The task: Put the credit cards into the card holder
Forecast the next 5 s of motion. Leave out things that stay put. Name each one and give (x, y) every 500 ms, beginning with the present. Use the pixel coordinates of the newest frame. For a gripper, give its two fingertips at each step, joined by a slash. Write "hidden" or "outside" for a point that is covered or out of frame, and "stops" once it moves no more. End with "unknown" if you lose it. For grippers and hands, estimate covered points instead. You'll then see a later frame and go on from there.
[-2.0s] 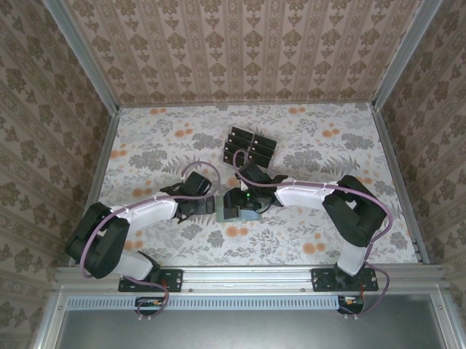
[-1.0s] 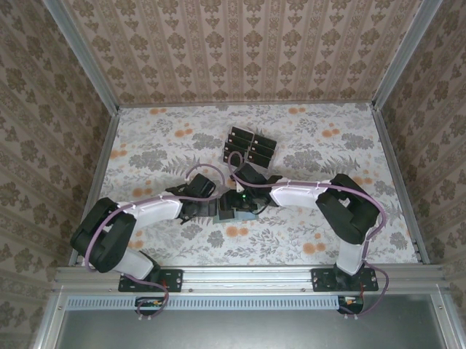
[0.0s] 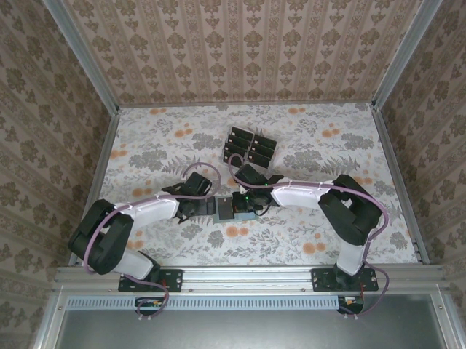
robot's left gripper: (184, 207)/(208, 206) (184, 207)/(208, 206) (184, 207)/(208, 206) (184, 206)/(208, 206) (179, 202)/(204, 200) (185, 199)/(210, 196) (189, 210)/(213, 206) (191, 209)/(215, 206) (195, 208)/(220, 206) (203, 208)/(227, 212) (209, 205)/(233, 212)
robot's right gripper: (235, 208)/(235, 208) (235, 210)/(235, 210) (233, 210)/(233, 210) (233, 210)/(234, 210) (234, 194)/(245, 193) (240, 194)/(254, 192) (239, 198)/(252, 196) (237, 199)/(250, 197) (233, 202)/(246, 201) (230, 201)/(242, 201) (230, 201)/(242, 201)

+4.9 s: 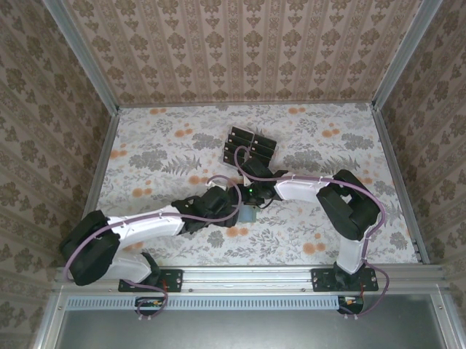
robot's left gripper: (208, 206)/(232, 213) (209, 205)/(233, 212) (206, 208)/(230, 215) (206, 209)/(230, 215) (206, 208)/(230, 215) (197, 201)/(223, 204) (185, 205)/(210, 205) (180, 198)/(204, 194) (180, 195)/(203, 189) stops
robot's right gripper: (230, 201)/(242, 201) (230, 201)/(242, 201) (231, 200)/(244, 201) (234, 204)/(247, 205) (229, 203)/(242, 205) (214, 197)/(228, 198) (209, 199)/(222, 200) (227, 159)/(241, 158) (232, 152)/(242, 148) (228, 154)/(236, 149) (231, 157)/(239, 152)

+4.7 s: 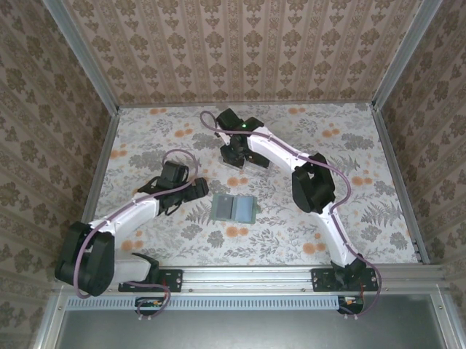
black credit card: (233, 160) (232, 159) (231, 159) (230, 159) (224, 159) (220, 164) (229, 190) (237, 208) (241, 204) (245, 201) (246, 199)
robot's left gripper: (180, 194)/(203, 187) (180, 194)/(202, 187) (180, 194)/(203, 187) (180, 195)/(203, 187) (180, 195)/(203, 188) (179, 194)/(202, 188) (181, 201)/(205, 196) (184, 204)/(208, 200) (185, 205)/(210, 202) (195, 200)/(220, 200) (198, 204)/(223, 206)
robot's right gripper: (229, 157)/(237, 152) (231, 158)/(238, 152) (234, 157)/(236, 156) (233, 159)/(235, 158) (230, 153)/(230, 153) (221, 161)/(221, 161) (232, 212)/(232, 212) (243, 204)/(243, 204) (253, 197)/(253, 197) (246, 196)/(246, 196) (248, 200)/(248, 200)

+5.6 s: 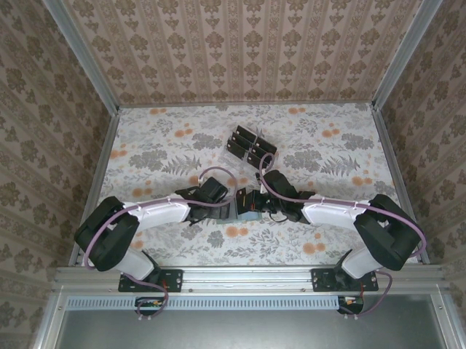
black credit card: (244, 201) (243, 201) (243, 202) (243, 202) (243, 202) (241, 202) (239, 204) (239, 207) stops
robot's right gripper: (245, 201)/(245, 201) (245, 201)/(245, 201) (246, 203)/(246, 203) (247, 202)/(247, 202) (245, 202)/(245, 202) (243, 203)/(243, 203) (242, 205)/(242, 205) (242, 208)/(242, 208) stops

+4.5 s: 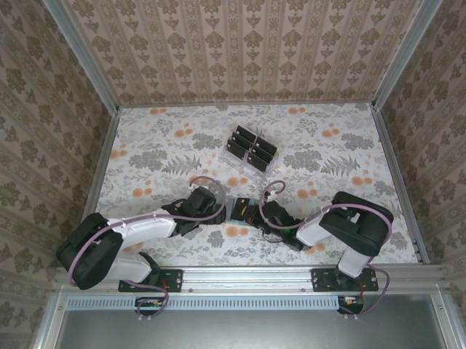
black credit card: (240, 209) (239, 209) (237, 210) (237, 211) (234, 211) (233, 211) (236, 211) (235, 210) (233, 210) stops
robot's left gripper: (196, 210)/(220, 211) (196, 210)/(220, 211) (196, 210)/(220, 211) (196, 210)/(220, 211) (195, 210)/(220, 211) (195, 211)/(219, 211) (185, 212)/(209, 211) stops
robot's right gripper: (244, 210)/(244, 210) (241, 210)/(241, 210) (241, 212)/(241, 212) (241, 213)/(241, 213) (238, 212)/(238, 212) (232, 210)/(235, 212) (235, 205)/(246, 208) (234, 208)/(241, 209) (228, 207)/(237, 209) (233, 204)/(243, 206) (232, 205)/(238, 206)

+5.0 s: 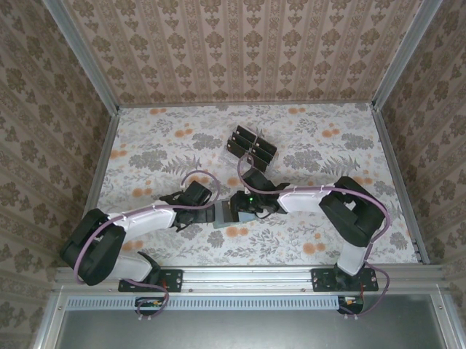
robot's right gripper: (232, 205)/(237, 206) (226, 205)/(231, 206) (226, 202)/(232, 203) (232, 205)/(237, 206) (230, 209)/(236, 210) (226, 210)/(232, 210) (222, 209)/(232, 210) (226, 205)/(234, 205) (225, 204)/(232, 205) (224, 205)/(231, 205) (221, 204)/(227, 205)

